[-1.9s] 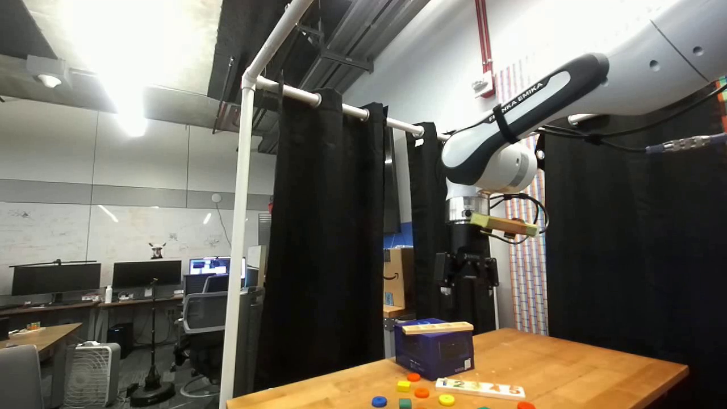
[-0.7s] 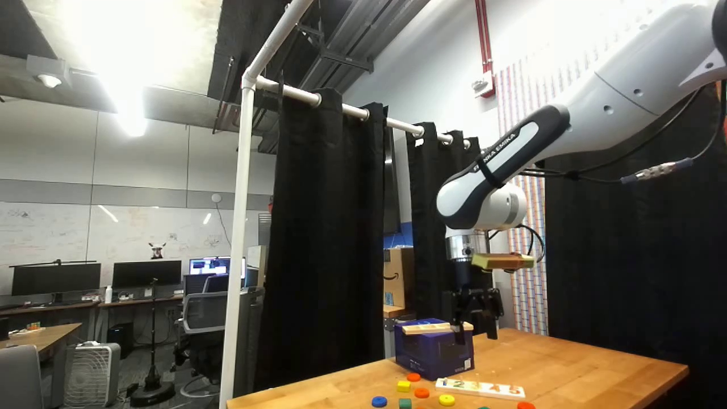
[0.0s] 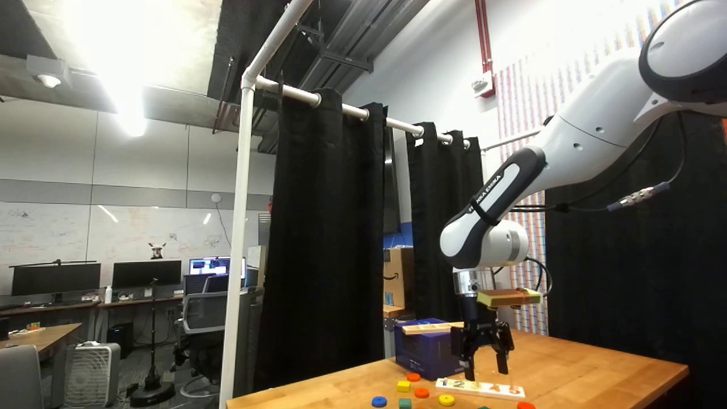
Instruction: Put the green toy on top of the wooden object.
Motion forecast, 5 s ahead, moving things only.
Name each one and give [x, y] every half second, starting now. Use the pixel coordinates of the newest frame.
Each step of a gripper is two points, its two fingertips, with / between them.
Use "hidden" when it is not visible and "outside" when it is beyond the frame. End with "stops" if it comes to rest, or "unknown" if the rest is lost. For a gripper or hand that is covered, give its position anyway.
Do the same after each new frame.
green toy block: [484, 408] [484, 408] [484, 408] hidden hidden [485, 376] [468, 323] [458, 297] [459, 302] [462, 310] [465, 318]
gripper: [502, 371]/[472, 378] [504, 395]/[473, 403] outside outside outside [490, 387]/[482, 389] [468, 322]/[460, 324] [462, 294]/[453, 295] [464, 304]/[455, 304] [466, 317]/[458, 318] [470, 321]/[462, 322]

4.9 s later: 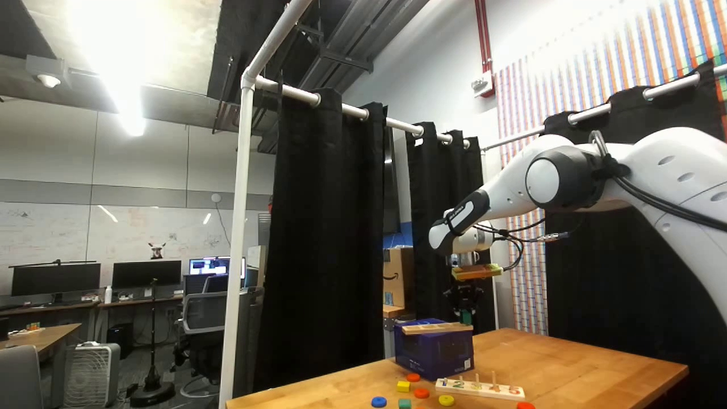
gripper: [470, 321]/[463, 322] [466, 317]/[458, 318] [465, 320]/[458, 321] [466, 324]/[458, 325] [468, 323]/[454, 325] [473, 317]/[447, 320] [471, 292]/[445, 294] [479, 273]/[451, 274] [507, 292]/[477, 293] [547, 344]/[517, 349] [569, 337]/[544, 344]

